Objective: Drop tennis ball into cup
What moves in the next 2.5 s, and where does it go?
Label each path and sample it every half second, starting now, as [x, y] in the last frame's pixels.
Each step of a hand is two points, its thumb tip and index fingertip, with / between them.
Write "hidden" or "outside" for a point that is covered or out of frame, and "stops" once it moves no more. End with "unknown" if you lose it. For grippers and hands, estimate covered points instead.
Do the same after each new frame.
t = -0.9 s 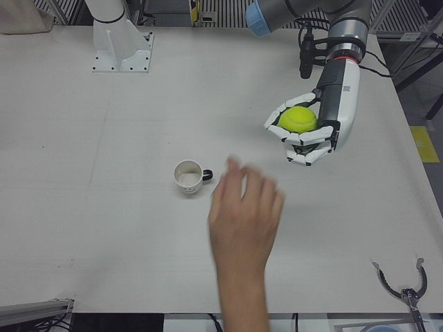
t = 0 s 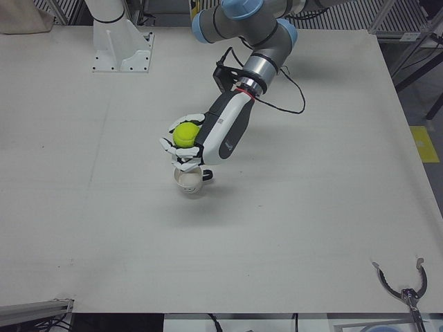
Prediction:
yellow tennis ball: [186, 136] [173, 138] [179, 151] [185, 164] [190, 176] [190, 179]
robot hand: [170, 131]/[160, 140] [158, 131]/[148, 141] [157, 129]/[149, 155] [155, 127]/[150, 169] [161, 126]/[160, 183] [244, 130]/[283, 194]

